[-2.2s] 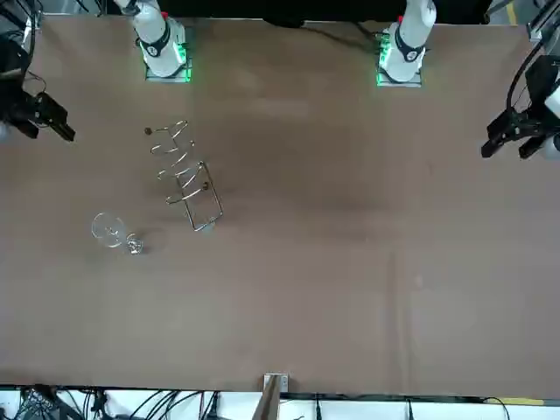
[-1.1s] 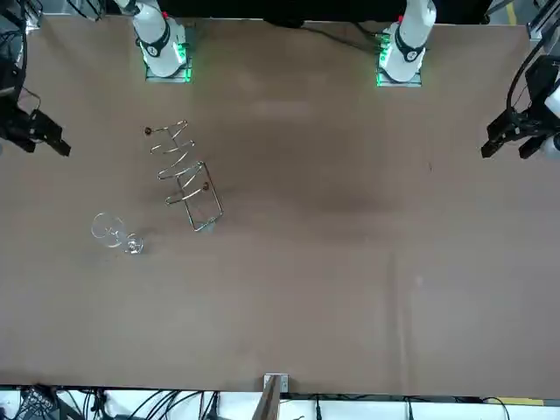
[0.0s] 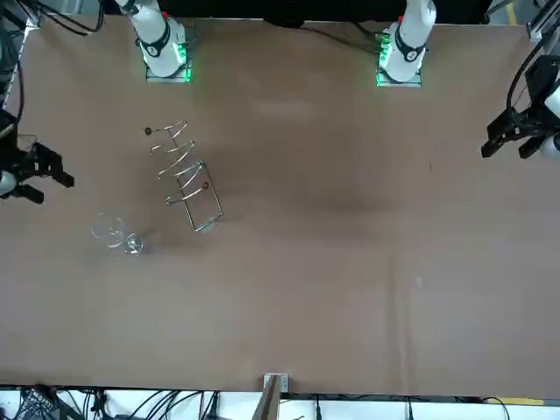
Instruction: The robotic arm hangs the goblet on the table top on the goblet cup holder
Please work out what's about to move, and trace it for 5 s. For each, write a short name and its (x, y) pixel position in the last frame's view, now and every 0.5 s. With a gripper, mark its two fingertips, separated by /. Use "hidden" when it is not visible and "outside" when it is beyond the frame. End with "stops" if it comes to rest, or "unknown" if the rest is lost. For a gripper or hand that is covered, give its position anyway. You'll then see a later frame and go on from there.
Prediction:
left gripper: (73, 184)/(42, 200) (61, 194)/(38, 220) (66, 203)/(51, 233) (89, 210)/(78, 240) (110, 217)/(101, 247) (127, 223)/(118, 253) (132, 225)/(125, 252) (135, 229)/(129, 251) (135, 233)/(131, 251) (133, 238)/(131, 247) (132, 238)/(131, 245)

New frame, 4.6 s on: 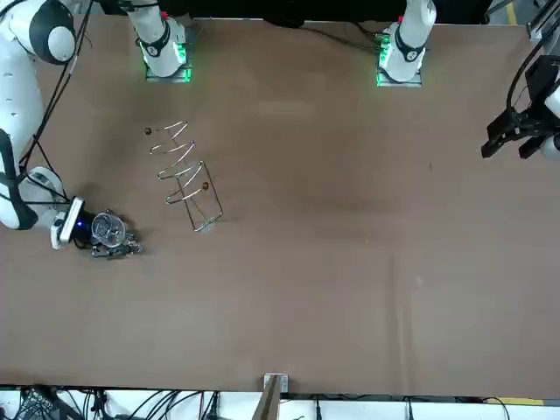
clear glass goblet: (115, 234) (112, 238) (109, 241) (94, 243) (93, 233) (102, 221) (120, 208) (138, 199) (154, 195) (164, 192) (168, 191)
left gripper: (133, 239)/(131, 246) (132, 238)/(131, 245) (131, 237)/(130, 244) (114, 227)/(114, 234) (107, 209)/(107, 214) (110, 195)/(110, 198) (127, 191)/(127, 188) (147, 189)/(145, 184) (165, 188)/(163, 183) (175, 186)/(173, 181) (179, 184)/(178, 180)

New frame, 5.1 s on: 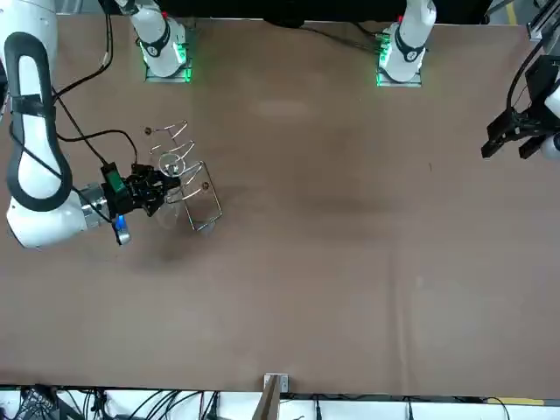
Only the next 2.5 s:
clear glass goblet: (169, 191) (179, 195) (190, 195) stops
left gripper: (180, 184)/(178, 179) (178, 191)/(169, 174) (167, 199)/(154, 177) (131, 189)/(118, 184) (94, 168)/(66, 167) (82, 152)/(47, 149)

